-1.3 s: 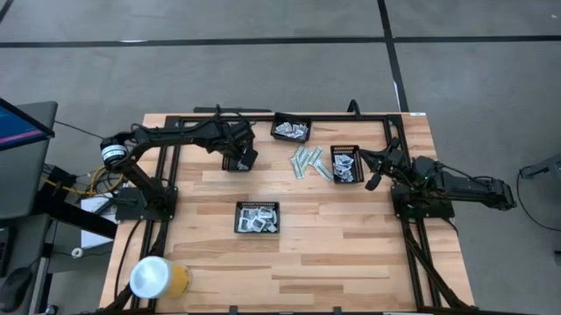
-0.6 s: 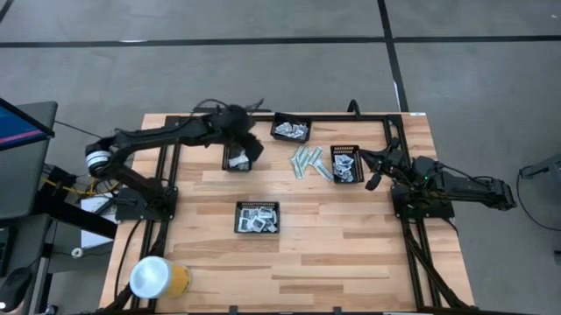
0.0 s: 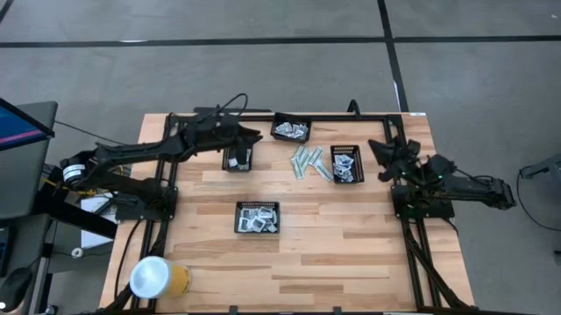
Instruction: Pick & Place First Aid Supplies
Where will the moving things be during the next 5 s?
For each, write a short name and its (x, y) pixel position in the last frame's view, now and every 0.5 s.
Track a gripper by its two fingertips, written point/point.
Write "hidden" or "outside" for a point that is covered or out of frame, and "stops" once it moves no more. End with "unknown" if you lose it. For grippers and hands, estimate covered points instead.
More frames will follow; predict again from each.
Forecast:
robot's left gripper: (260, 133)/(262, 137) (259, 138)/(261, 142) (257, 133)/(259, 137) (257, 133)/(259, 137) (257, 134)/(259, 137) (257, 134)/(259, 137) (257, 134)/(259, 137) (257, 134)/(259, 137) (258, 136)/(260, 139) (262, 154)/(263, 157) (263, 155)/(263, 159)
robot's right gripper: (368, 141)/(368, 141) (395, 117)/(395, 117) (330, 136)/(331, 135) (309, 144)/(311, 139) (306, 164)/(308, 153) (308, 166)/(310, 157) (311, 163)/(311, 162) (304, 157)/(304, 156) (301, 172)/(301, 169) (292, 178)/(291, 171) (300, 180)/(298, 174)

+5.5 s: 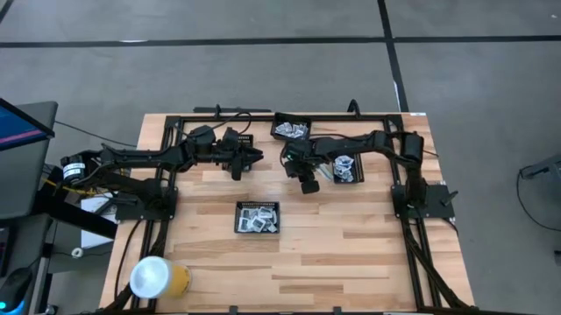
robot's left gripper: (263, 153)/(263, 157) (263, 153)/(263, 157) (263, 153)/(263, 157) (261, 149)/(262, 151) (259, 144)/(261, 145) (262, 144)/(264, 144) (261, 141)/(263, 142) (264, 143)/(266, 144) (265, 143)/(266, 144) (265, 142)/(265, 142) (250, 146)/(250, 146)
robot's right gripper: (299, 178)/(297, 172) (299, 184)/(298, 182) (289, 176)/(289, 176) (278, 164)/(278, 164) (265, 156)/(265, 156) (263, 156)/(263, 156) (267, 154)/(267, 154) (262, 155)/(262, 155) (262, 157)/(262, 157) (263, 158)/(262, 155) (273, 164)/(274, 153)

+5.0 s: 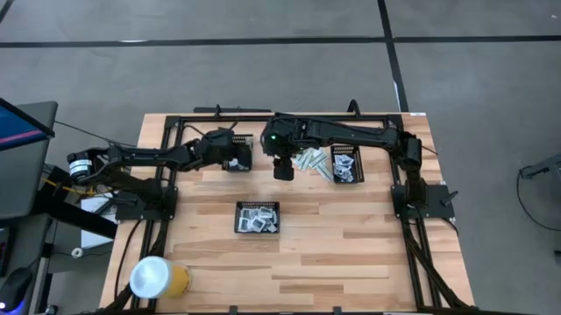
robot's left gripper: (250, 146)/(250, 146) (239, 146)/(240, 146) (236, 146)/(241, 148) (237, 147)/(242, 149) stops
robot's right gripper: (273, 164)/(274, 153) (276, 164)/(276, 155) (282, 163)/(283, 152) (305, 173)/(307, 166) (313, 177)/(315, 170) (319, 177)/(321, 166) (323, 178)/(324, 168) (324, 175)/(322, 165) (325, 175)/(322, 166) (321, 178)/(319, 169) (324, 172)/(322, 163)

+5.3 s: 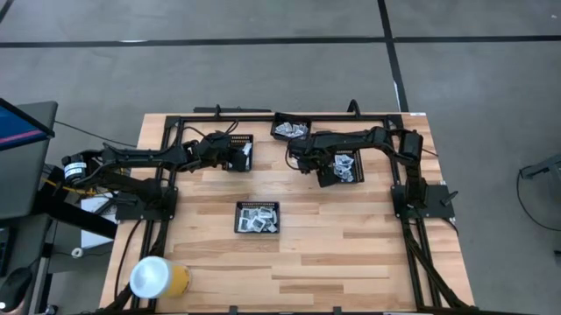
robot's left gripper: (239, 150)/(244, 153) (239, 150)/(244, 153) (239, 150)/(244, 153) (239, 150)/(244, 153) (239, 150)/(244, 153) (239, 150)/(244, 153) (243, 155)/(247, 158) (246, 159)/(250, 162) stops
robot's right gripper: (322, 170)/(320, 161) (321, 169)/(318, 160) (319, 168)/(317, 160) (319, 167)/(317, 162) (318, 164)/(318, 164) (314, 162)/(314, 161) (297, 154)/(297, 154) (290, 155)/(290, 155) (296, 177)/(292, 168) stops

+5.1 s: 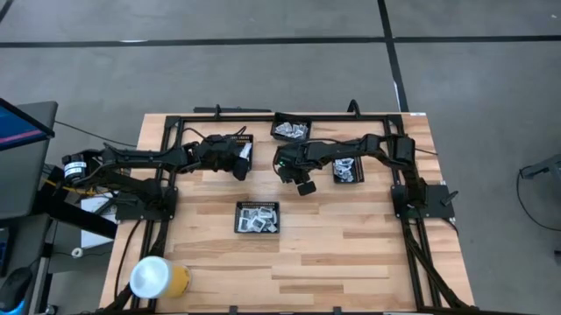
robot's left gripper: (248, 161)/(251, 164) (248, 161)/(252, 163) (248, 161)/(252, 163) (248, 161)/(252, 163) (248, 161)/(252, 163) (249, 160)/(252, 163) (249, 160)/(252, 163) (254, 160)/(256, 164) (263, 169)/(263, 176) stops
robot's right gripper: (295, 177)/(293, 171) (296, 175)/(296, 174) (292, 168)/(292, 168) (307, 169)/(305, 162) (302, 175)/(297, 165) (306, 180)/(303, 171) (305, 177)/(305, 177) (285, 169)/(285, 169) (285, 171)/(285, 171) (281, 175)/(281, 175) (273, 171)/(273, 171)

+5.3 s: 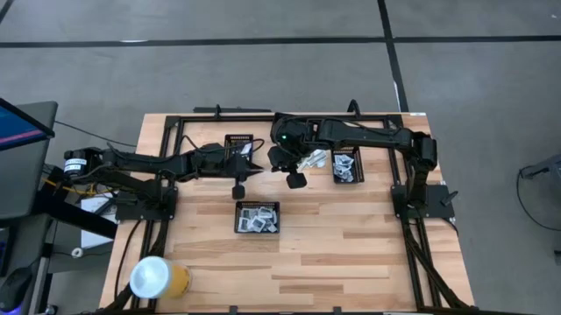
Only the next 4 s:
white-green bandage packet: (267, 170) (255, 158) (243, 149) (243, 154) stops
robot's left gripper: (264, 169)/(264, 171) (256, 157)/(256, 158) (237, 150)/(238, 151) (238, 152)/(242, 156) (240, 155)/(243, 158) stops
robot's right gripper: (273, 169)/(273, 169) (277, 164)/(275, 159) (285, 149)/(285, 139) (295, 154)/(296, 145) (298, 171)/(297, 163) (301, 171)/(300, 164) (299, 168)/(298, 162) (300, 177)/(300, 172) (293, 180)/(293, 180)

